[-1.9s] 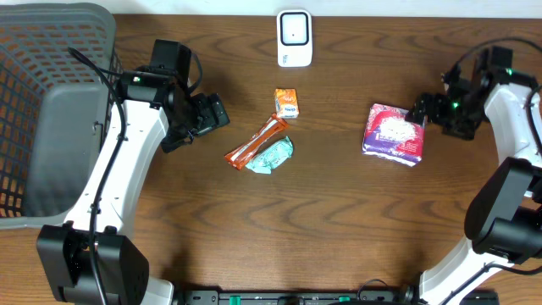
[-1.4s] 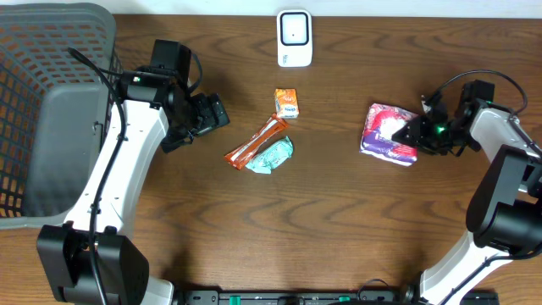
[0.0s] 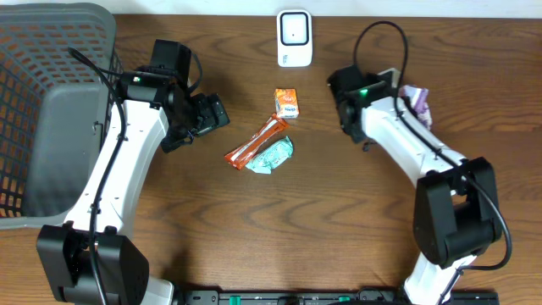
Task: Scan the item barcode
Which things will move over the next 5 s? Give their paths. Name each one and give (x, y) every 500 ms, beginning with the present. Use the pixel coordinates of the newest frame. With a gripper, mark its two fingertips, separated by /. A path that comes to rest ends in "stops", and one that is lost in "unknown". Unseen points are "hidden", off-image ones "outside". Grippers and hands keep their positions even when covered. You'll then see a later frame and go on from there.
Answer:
pink and purple packet: (406, 111) (395, 124) (408, 136) (408, 136) (408, 136) (408, 136) (408, 136) (408, 136) (408, 136) (408, 136) (395, 126)
right gripper: (394, 106)/(398, 112) (366, 109)/(375, 120) (320, 68)/(352, 110) (295, 112)/(325, 130) (279, 141)/(308, 144) (278, 145)/(307, 145) (283, 141)/(310, 143) (322, 121)/(346, 124) (350, 116)/(374, 118) (363, 123)/(387, 126) (361, 120)/(380, 123)

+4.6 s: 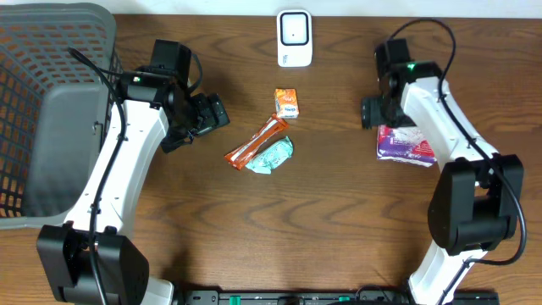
pink and purple packet: (408, 136) (392, 124) (375, 111) (338, 99) (351, 114) (370, 127) (343, 119) (321, 126) (354, 130) (374, 130) (375, 130)
right gripper: (366, 125)/(390, 127) (360, 119)/(377, 122) (353, 114)/(365, 117) (325, 101)/(333, 105) (341, 111)/(348, 116) (363, 121)/(369, 126) (337, 116)/(343, 122) (317, 124)/(324, 129) (357, 115)/(378, 125) (379, 110)/(408, 120) (378, 104)/(406, 110)

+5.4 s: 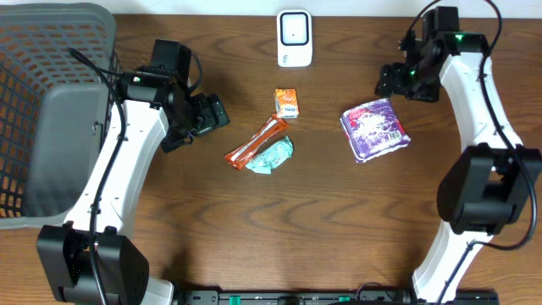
pink and purple packet: (375, 130) (361, 138) (346, 147) (343, 149) (346, 144) (369, 119) (388, 119) (353, 133) (322, 143) (316, 144) (316, 139)
right gripper: (378, 91)/(406, 97) (356, 105)/(384, 110) (334, 118)/(362, 123) (340, 124)/(362, 127) (344, 138)/(352, 139) (368, 108)/(375, 110) (377, 109)/(385, 108) (325, 123)/(343, 122) (301, 121)/(328, 119) (319, 120)/(345, 119) (318, 140)/(332, 142)

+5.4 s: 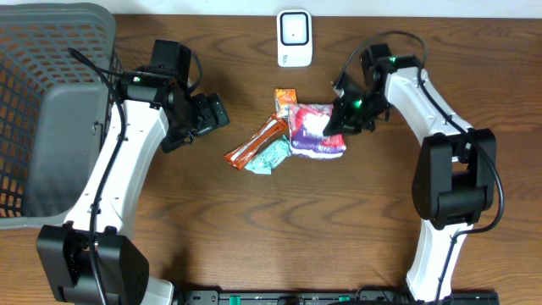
pink and purple packet: (316, 130) (308, 62) (292, 17) (328, 32) (399, 54) (470, 76) (489, 81) stops
right gripper: (325, 133)/(331, 136) (317, 66)/(323, 71) (304, 16)/(308, 28) (329, 27)/(335, 43) (387, 35)/(398, 60) (444, 44)/(460, 77) (385, 66)/(405, 86) (296, 92)/(319, 93) (289, 103)/(308, 101) (283, 111)/(299, 107) (286, 102)/(302, 102)

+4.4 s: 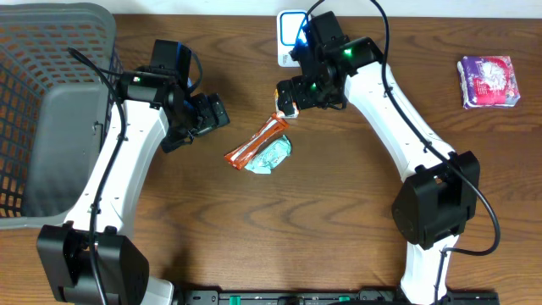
small orange packet: (286, 103) (286, 103) (286, 103) (286, 103) (287, 103) (299, 108) hidden hidden hidden (293, 8) (319, 22)
right gripper: (282, 112)/(298, 108) (286, 103)/(302, 102) (290, 95)/(305, 97) (292, 91)/(306, 96) (291, 103)/(296, 107) (309, 100)/(311, 105) (322, 93)/(328, 96) (312, 114)/(319, 119) (298, 38)/(305, 37) (291, 12)/(300, 11) (316, 24)/(325, 24)

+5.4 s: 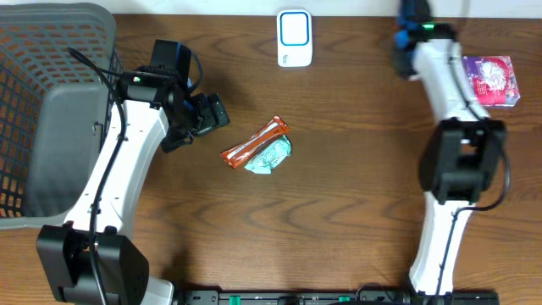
small orange packet: (415, 72) hidden hidden (438, 75) stops
teal packet: (268, 156) (268, 156) (268, 156) (268, 156) (268, 156) (268, 156) (268, 156) (268, 156) (274, 159) (293, 161) (310, 157)
right gripper: (405, 71)/(413, 71) (377, 78)/(395, 80) (350, 86)/(376, 88) (268, 134)/(299, 133) (263, 145)/(298, 144) (258, 145)/(294, 150) (255, 148)/(290, 155) (254, 150)/(286, 160) (263, 155)/(286, 163) (288, 156)/(303, 159) (305, 150)/(319, 152)

